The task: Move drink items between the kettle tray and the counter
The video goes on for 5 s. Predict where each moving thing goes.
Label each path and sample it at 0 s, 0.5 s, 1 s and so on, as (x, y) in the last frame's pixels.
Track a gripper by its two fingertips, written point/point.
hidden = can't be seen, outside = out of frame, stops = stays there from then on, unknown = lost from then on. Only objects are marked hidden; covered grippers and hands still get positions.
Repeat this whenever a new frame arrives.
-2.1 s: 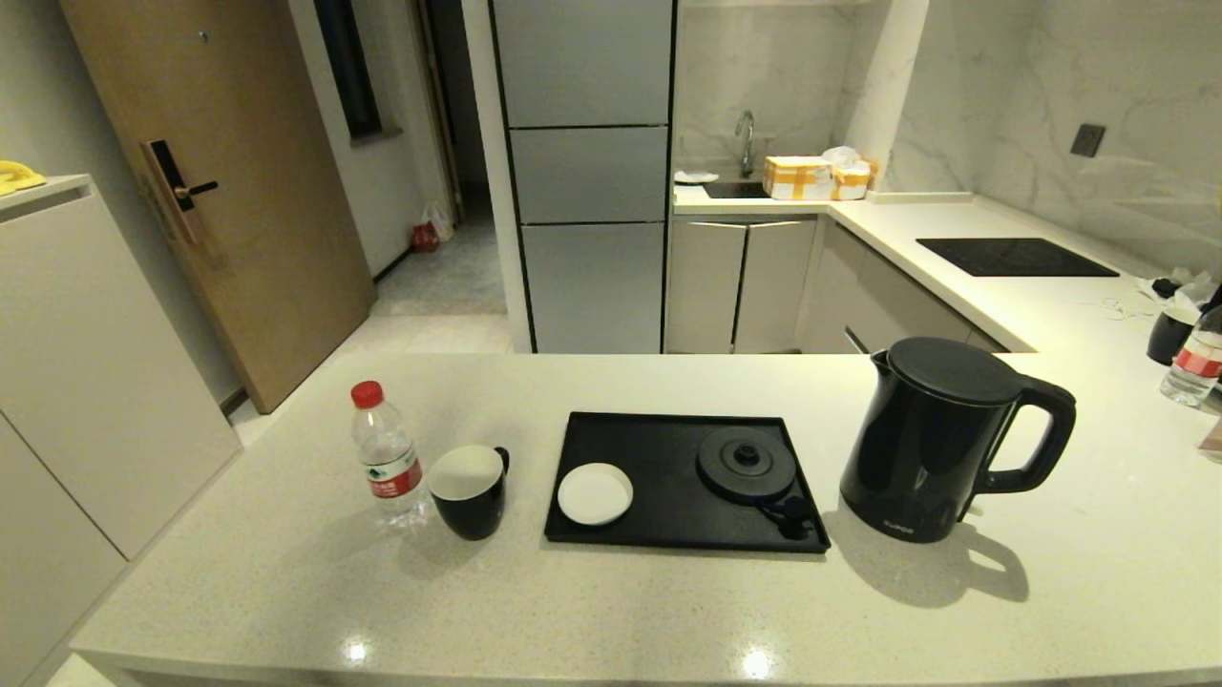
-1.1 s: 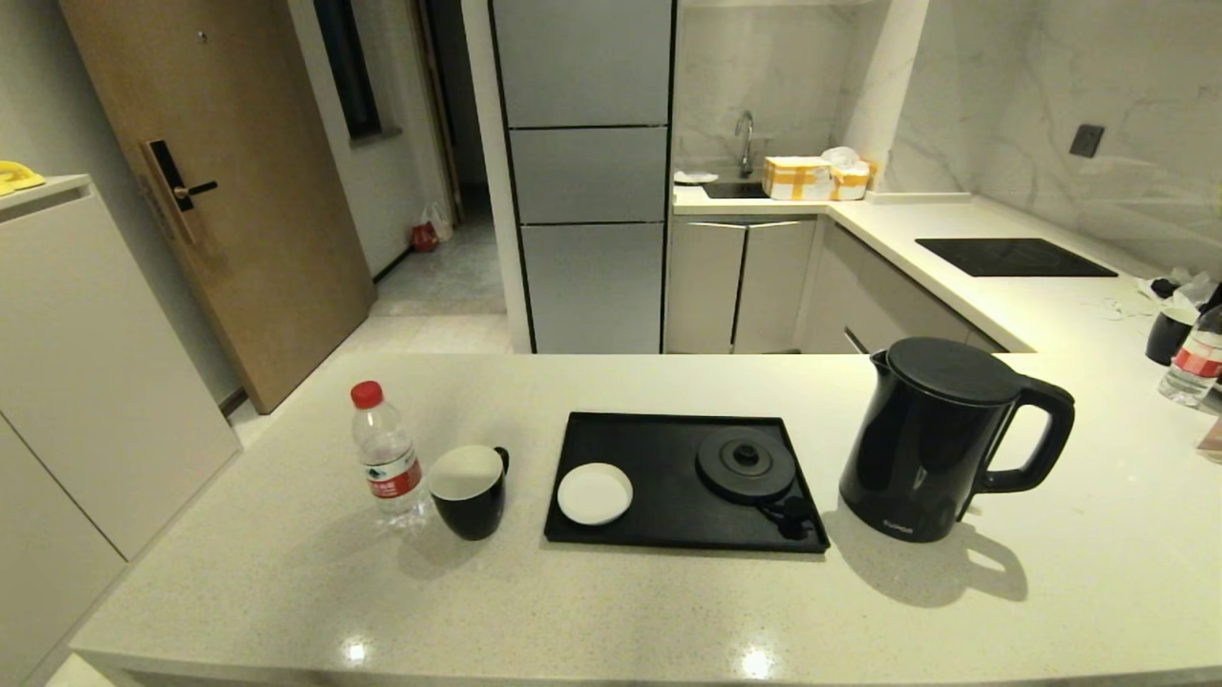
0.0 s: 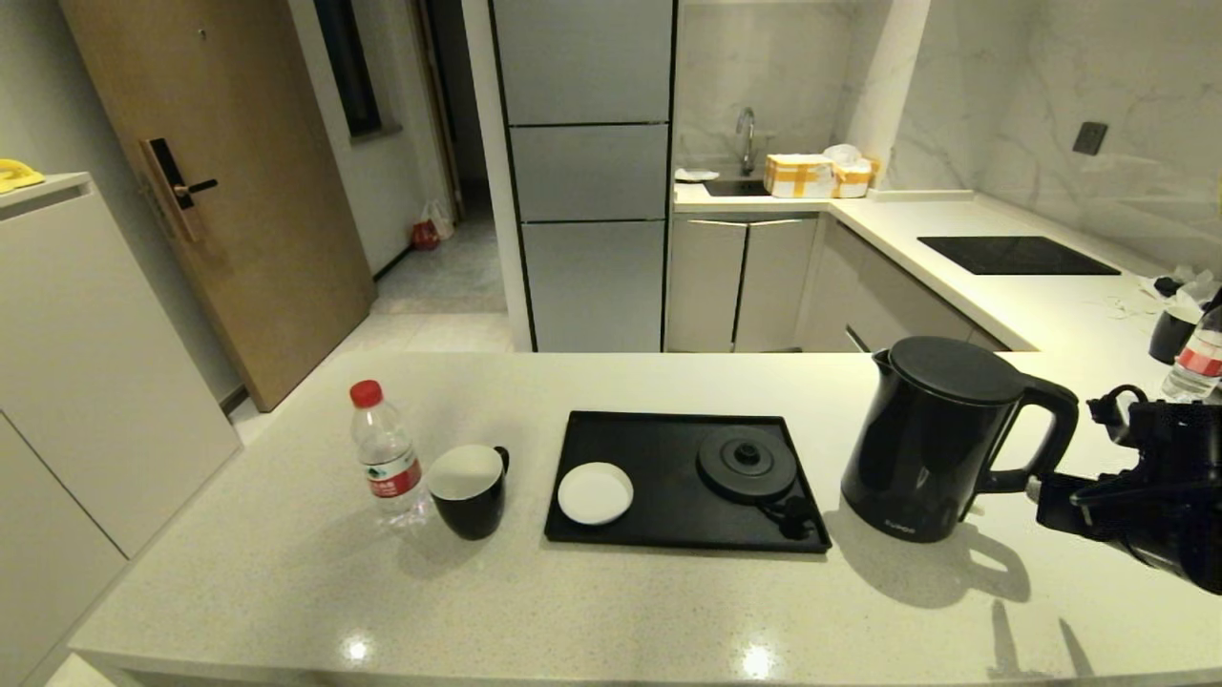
black electric kettle: (945, 439) (945, 439) (943, 435) (950, 432) (956, 427) (948, 429) (935, 434) (927, 410) (861, 376) (796, 373) (761, 384)
robot's right gripper: (1024, 491)/(1085, 502) (996, 450)/(1083, 467) (984, 453)/(1076, 472) (996, 457)/(1060, 471) (1015, 463)/(1041, 469) (1020, 438)/(1042, 442) (1012, 424)/(1034, 428) (1007, 395)/(1029, 399) (941, 355)/(962, 356) (862, 350)/(880, 351) (818, 365)/(835, 366)

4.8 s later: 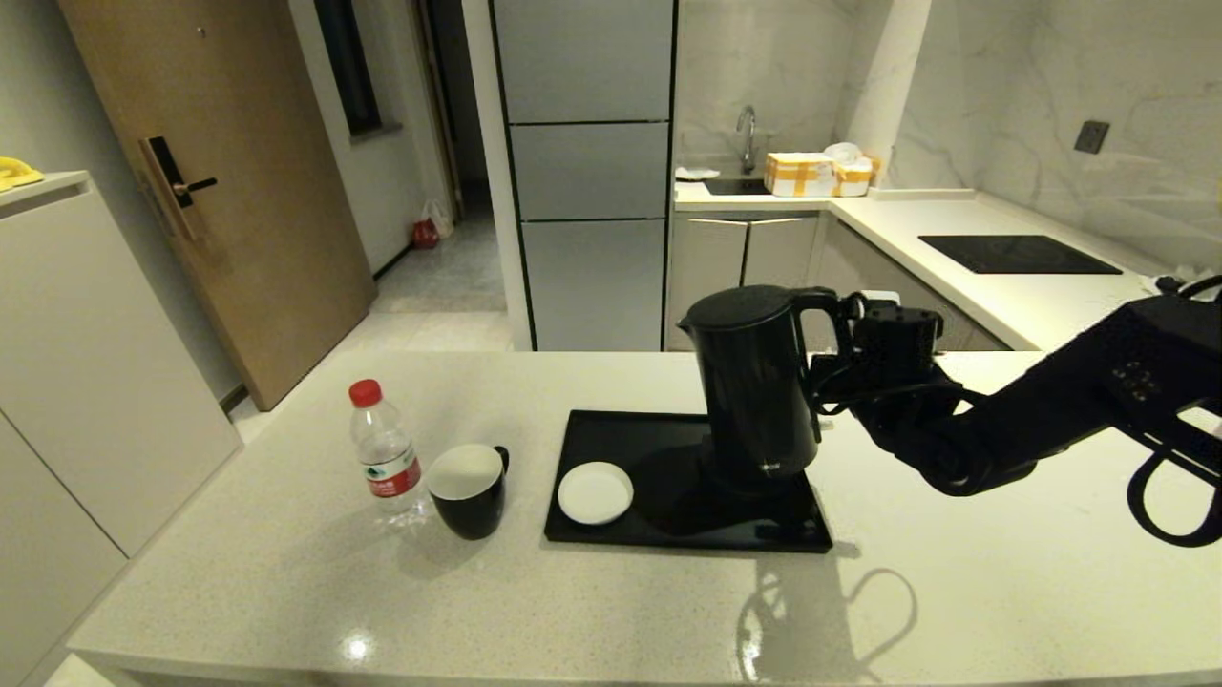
robot's right gripper: (828, 356)/(845, 356) (820, 385)/(836, 386) (835, 403)/(851, 404) (840, 403)/(856, 405) (829, 402)/(867, 405) (820, 405)/(883, 410) (833, 408)/(909, 414) (867, 406)/(954, 413) (976, 397)/(1035, 404) outside outside

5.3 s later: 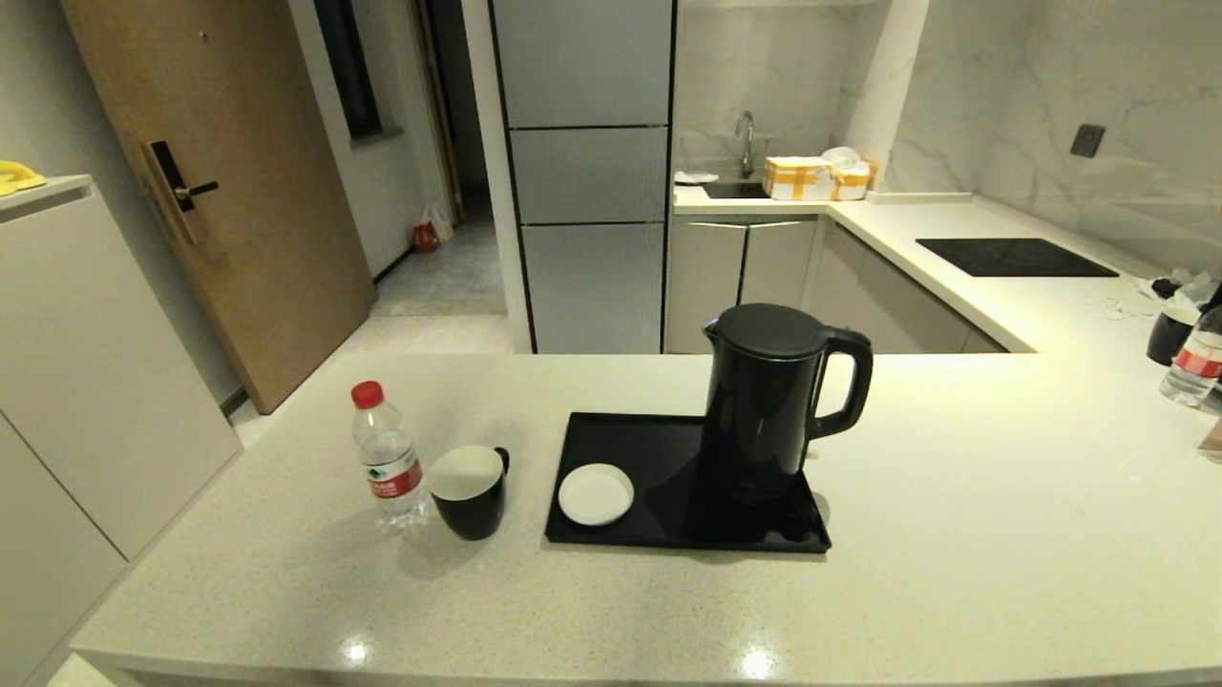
robot's left gripper: outside outside outside outside (267, 617)/(271, 618) (363, 626)/(366, 627) (391, 587)/(394, 588) (395, 594)/(398, 595) (387, 577)/(391, 578) (351, 547)/(394, 555) (326, 483)/(399, 490)

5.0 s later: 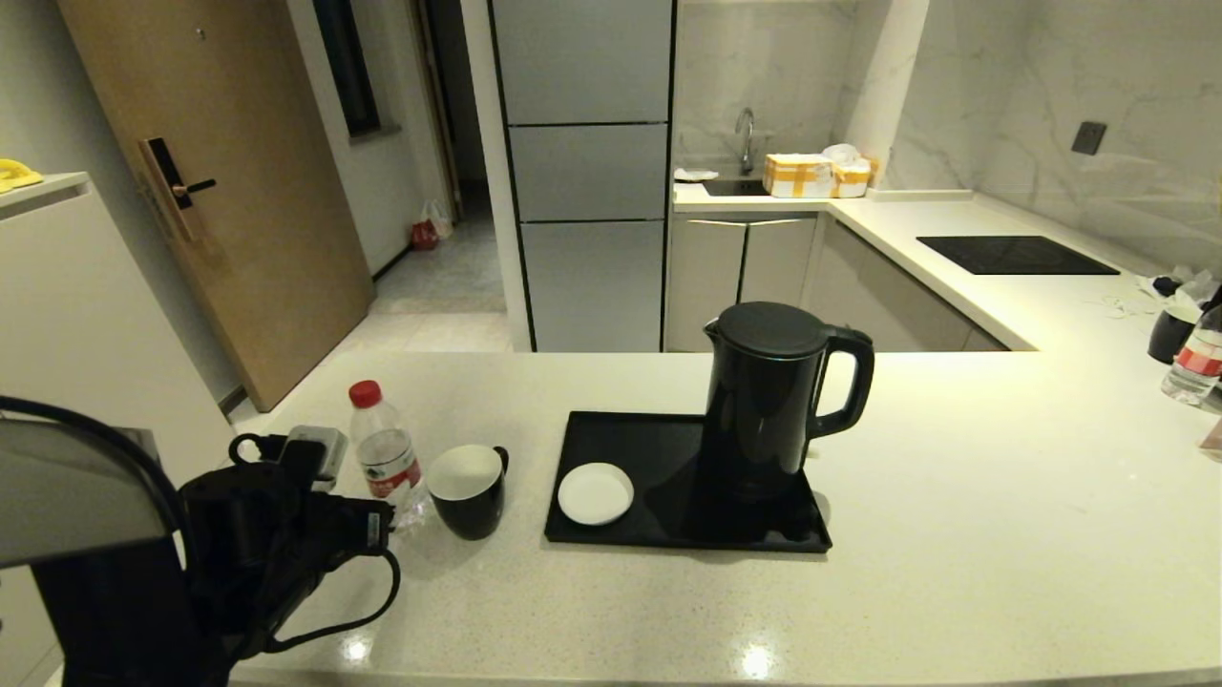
water bottle with red cap: (389, 458) (389, 458) (385, 452) (382, 452) (376, 453) (370, 454) (360, 446) (352, 387) (452, 348) (545, 349) (612, 384)
robot's left gripper: (326, 483)/(399, 490) (316, 472)/(396, 477) (321, 465)/(401, 469) (326, 465)/(406, 469) (329, 461)/(402, 465) (347, 465)/(385, 467) (343, 462)/(382, 465) (318, 406)/(361, 409) (433, 377)/(473, 384) (536, 365)/(574, 376) (593, 405)/(630, 420)

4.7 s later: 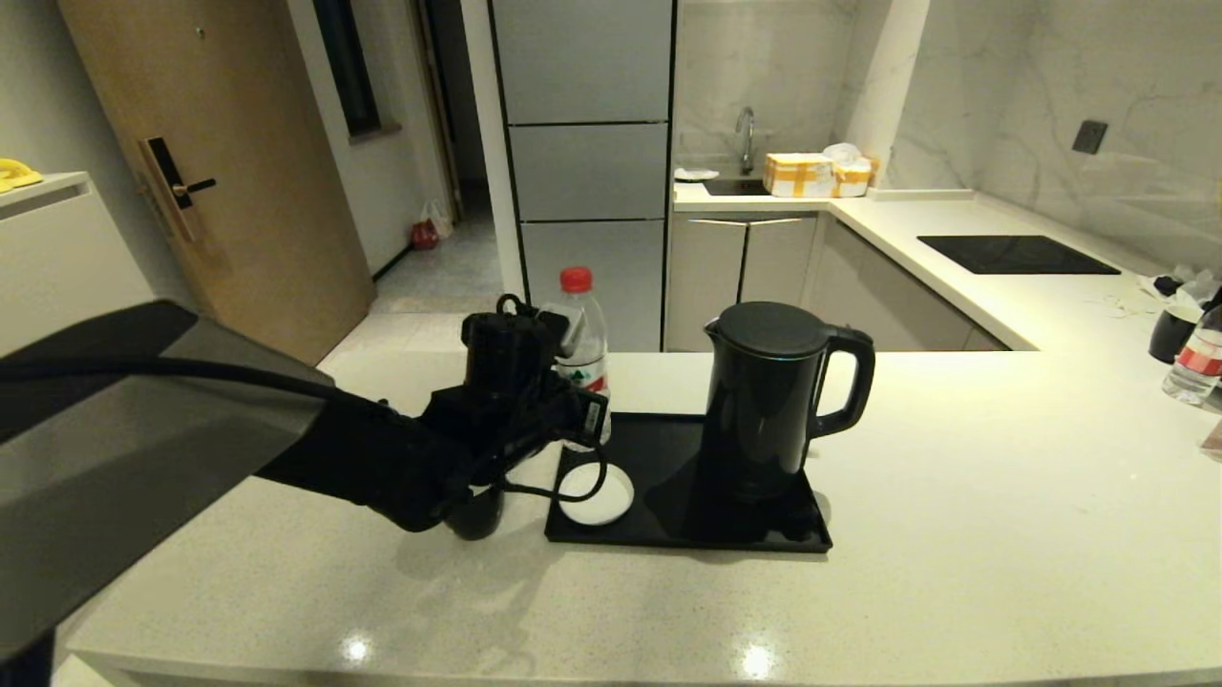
water bottle with red cap: (580, 363) (639, 402) (672, 425) (681, 436) (683, 442) (684, 450) stops
robot's left gripper: (562, 382)/(600, 394) (620, 420)/(656, 435) (654, 441)/(690, 456) (663, 450)/(697, 466) (663, 457)/(697, 473) (652, 459)/(701, 482) (637, 456)/(701, 485) (595, 457)/(651, 481) (438, 481)/(442, 482) (369, 569)/(403, 572) (404, 542)/(471, 551)

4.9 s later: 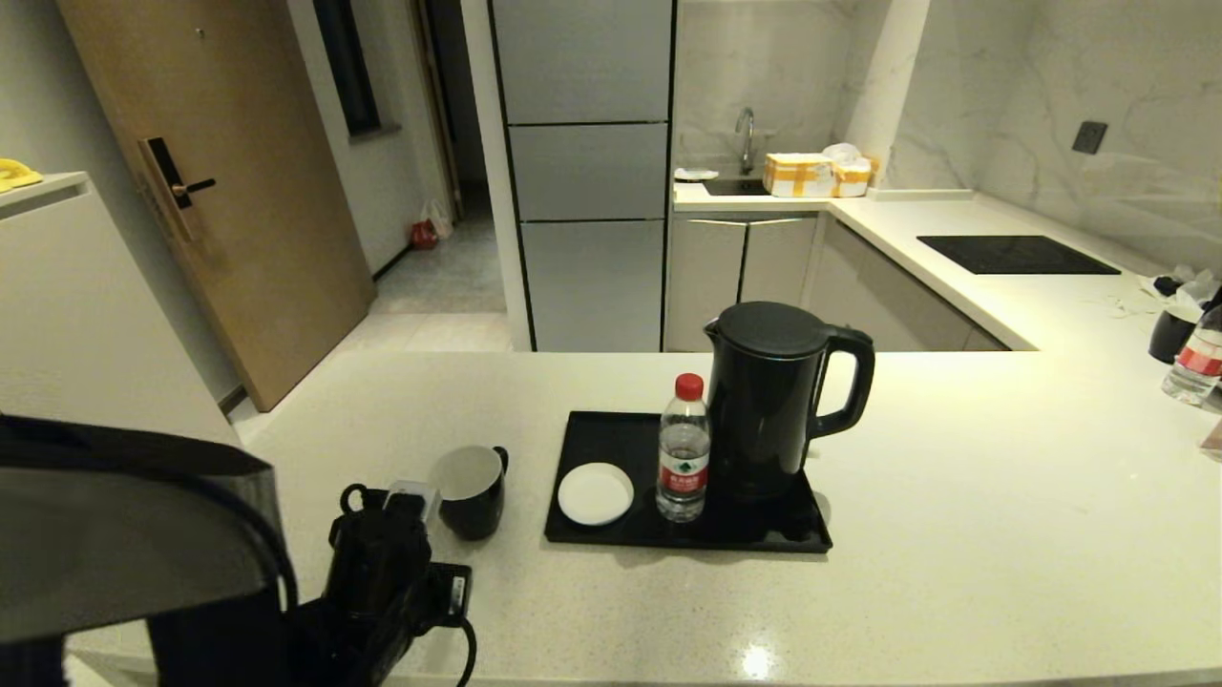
black mug with white interior: (468, 490) (466, 486) (465, 482) (465, 478) (472, 471) (492, 461) (562, 450) (595, 460) (592, 468) stops
robot's left gripper: (400, 552)/(464, 559) (424, 508)/(497, 520) (424, 491)/(498, 502) (424, 469)/(498, 480) (430, 472)/(494, 481) (458, 456)/(522, 469) (530, 436)/(591, 456) (558, 451)/(618, 475) (555, 461)/(614, 483) stops

